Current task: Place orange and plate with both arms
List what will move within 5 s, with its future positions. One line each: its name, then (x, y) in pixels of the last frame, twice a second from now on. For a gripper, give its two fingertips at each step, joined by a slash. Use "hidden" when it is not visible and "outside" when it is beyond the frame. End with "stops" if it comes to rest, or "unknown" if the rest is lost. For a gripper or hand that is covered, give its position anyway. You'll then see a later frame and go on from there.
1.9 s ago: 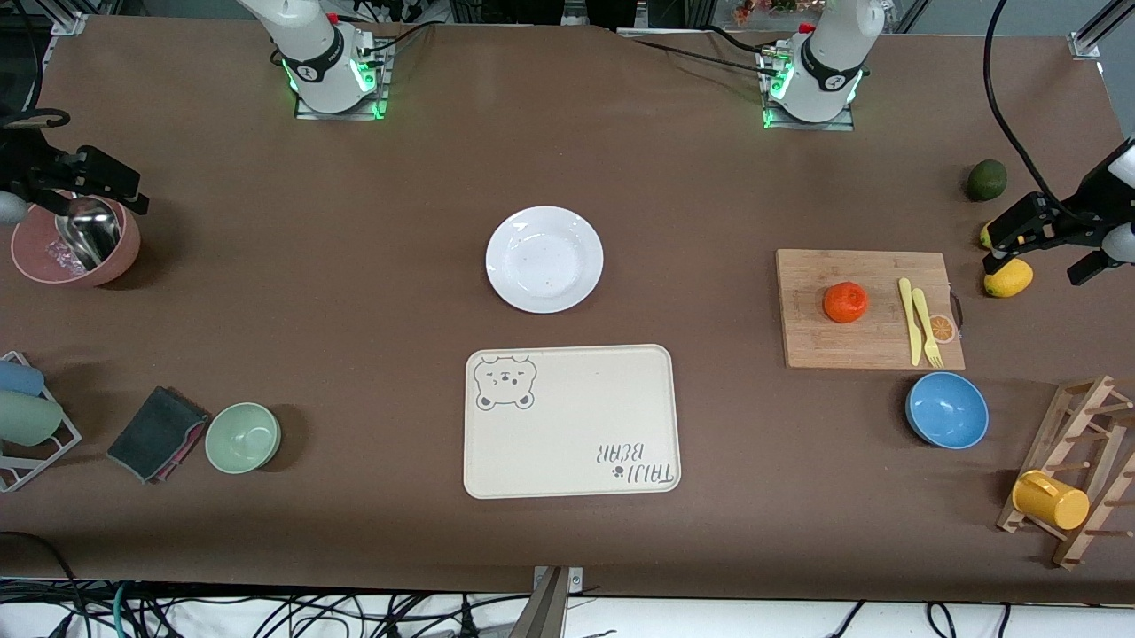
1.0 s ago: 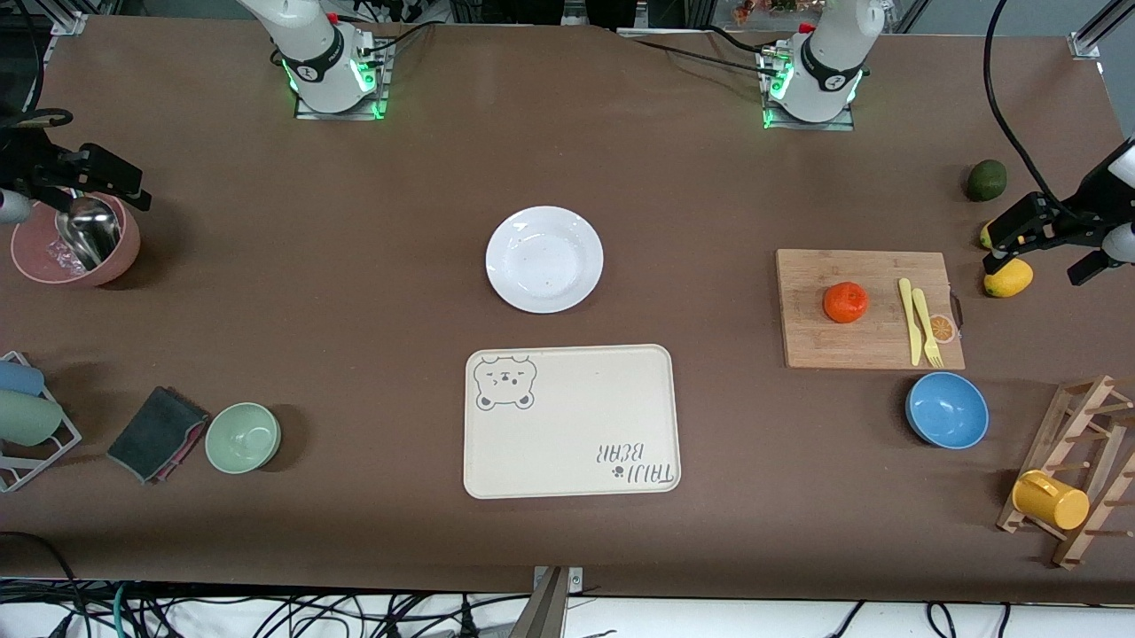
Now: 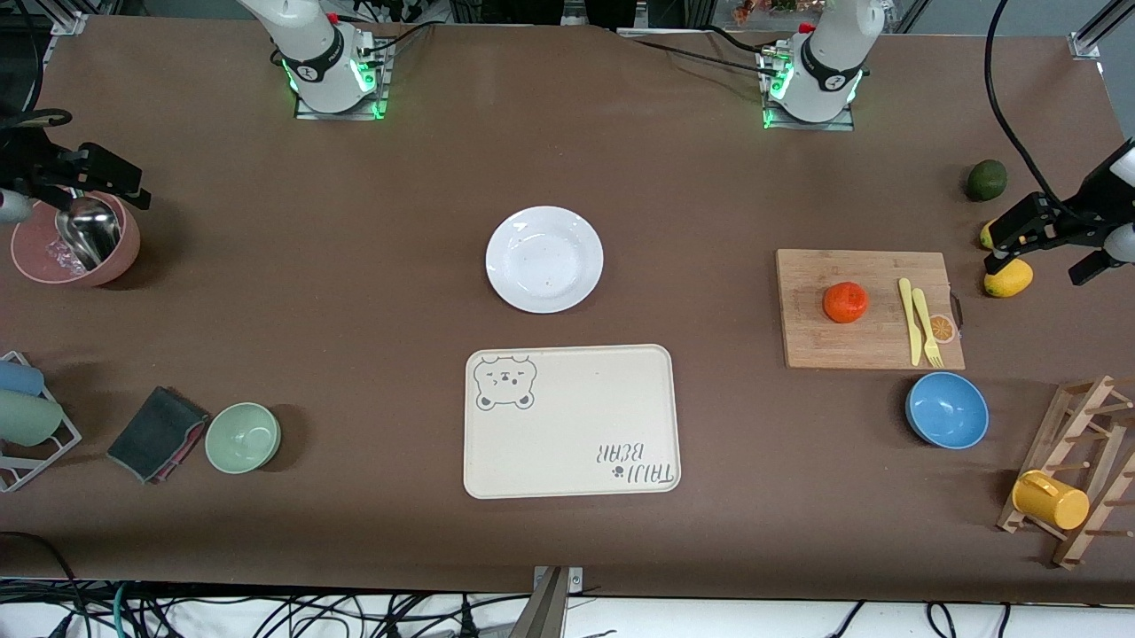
orange fruit: (846, 301) (846, 301) (846, 301) (846, 301) (846, 301) (846, 301) (846, 301) (846, 301) (846, 301) (789, 301) (704, 294)
robot's left gripper: (990, 268)/(1069, 278) (990, 268)/(1069, 278) (990, 268)/(1069, 278) (975, 278)/(1050, 287) (927, 316)/(990, 324) (876, 340)/(928, 346) (845, 328)/(892, 333) (833, 314)/(878, 318) (827, 305)/(865, 307) (810, 313)/(845, 310) (687, 311)/(722, 302)

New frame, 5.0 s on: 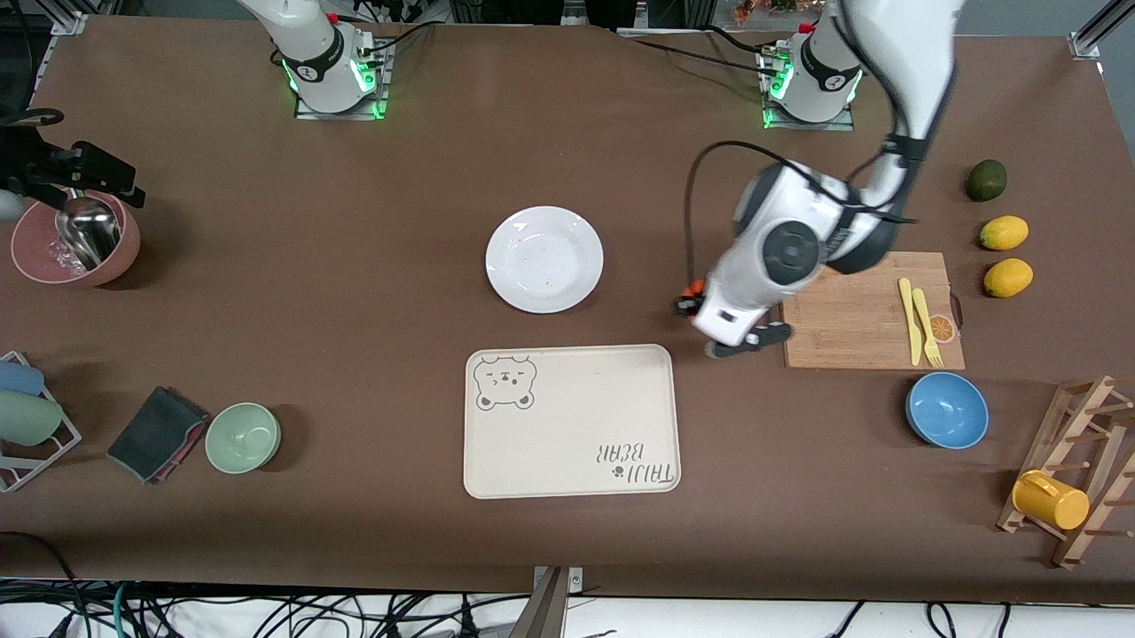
orange fruit: (704, 294) hidden hidden hidden hidden (541, 245) stops
robot's left gripper: (687, 311)/(722, 302) (563, 279)/(597, 269) (516, 244)/(549, 238) (519, 249)/(553, 242) (527, 261)/(570, 253) (587, 272)/(636, 260) (716, 307)/(767, 295) (852, 328)/(906, 317) (895, 325)/(953, 313) (949, 303)/(1012, 288) (944, 247)/(1010, 236)
robot's right gripper: (67, 203)/(138, 201) (69, 204)/(139, 202) (74, 207)/(144, 205) (73, 208)/(144, 206) (83, 209)/(151, 206) (145, 218)/(203, 212) (260, 251)/(299, 243) (338, 258)/(362, 248) (415, 272)/(434, 259) (472, 279)/(495, 267) (489, 276)/(512, 265)

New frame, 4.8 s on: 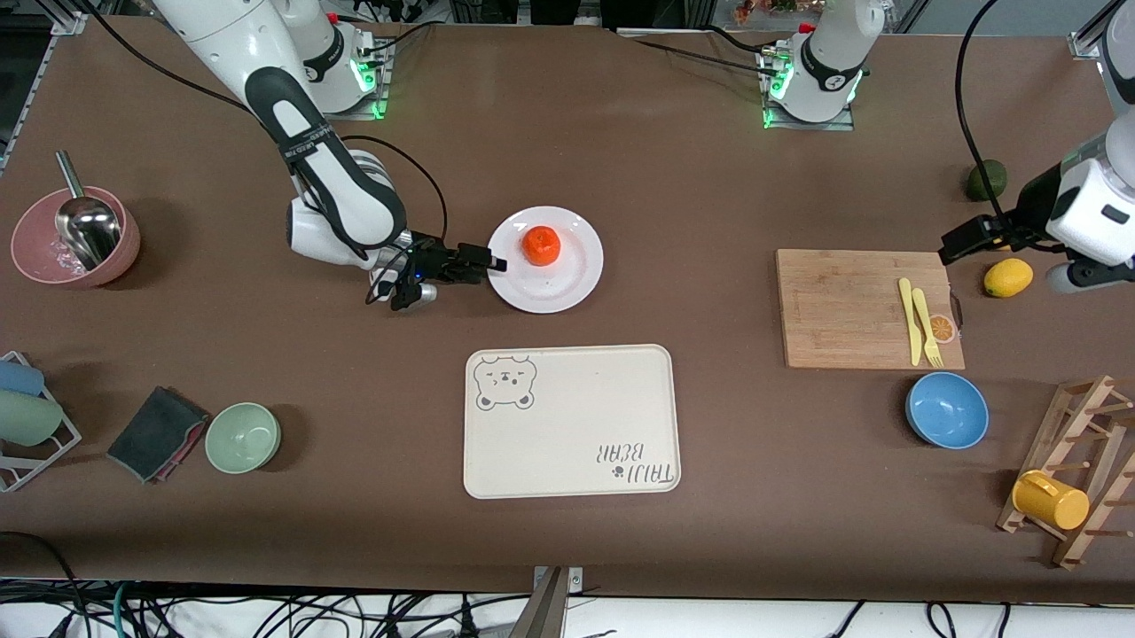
orange fruit: (541, 245) (541, 245) (547, 247) (557, 278) (573, 327) (588, 377) (590, 396) (586, 396) (580, 399) stops
white plate: (544, 259) (545, 259) (549, 260) (545, 282) (552, 324) (565, 372) (568, 393) (564, 395) (558, 397) stops
robot's left gripper: (944, 255)/(1008, 243) (952, 243)/(1020, 239) (966, 225)/(1038, 223) (978, 215)/(1050, 216) (970, 220)/(1042, 224) (968, 234)/(1041, 238) (993, 242)/(1071, 246) (1001, 253)/(1080, 257) stops
robot's right gripper: (483, 277)/(507, 266) (498, 275)/(516, 267) (506, 274)/(509, 273) (504, 282)/(506, 281) (500, 334)/(501, 333) (519, 381)/(520, 381) (519, 399)/(520, 399) (516, 398)/(517, 398) (508, 401)/(512, 400) (483, 410)/(501, 403) (416, 398)/(443, 375)

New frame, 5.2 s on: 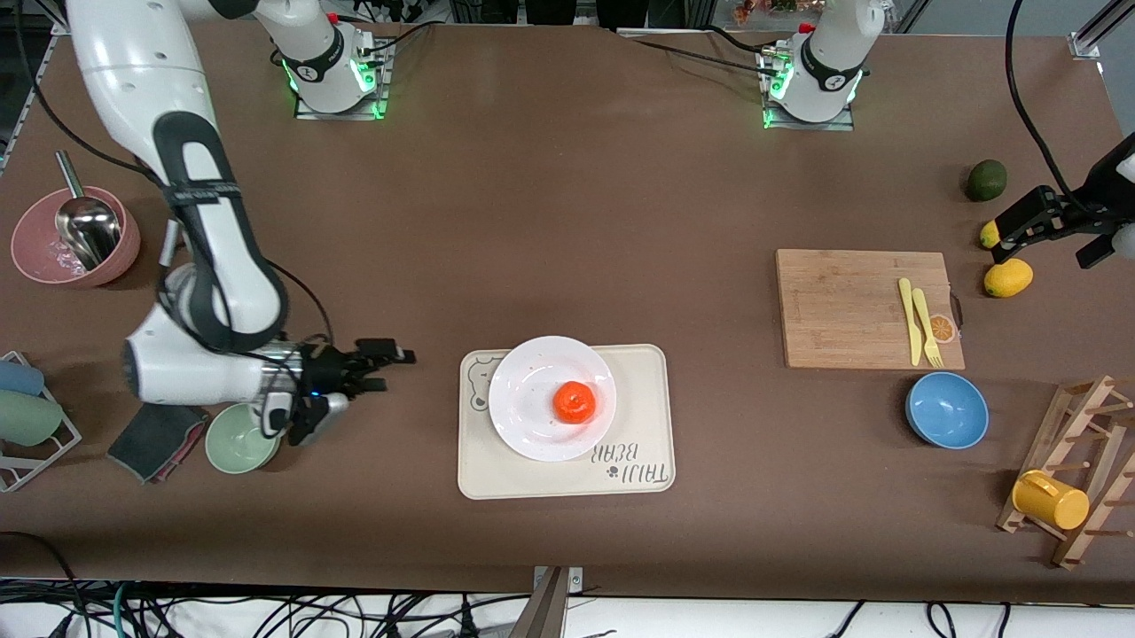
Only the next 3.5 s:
robot's right gripper: (384, 383)/(411, 356) (279, 334)/(318, 312) (185, 263)/(242, 253) (85, 197)/(154, 196) stops

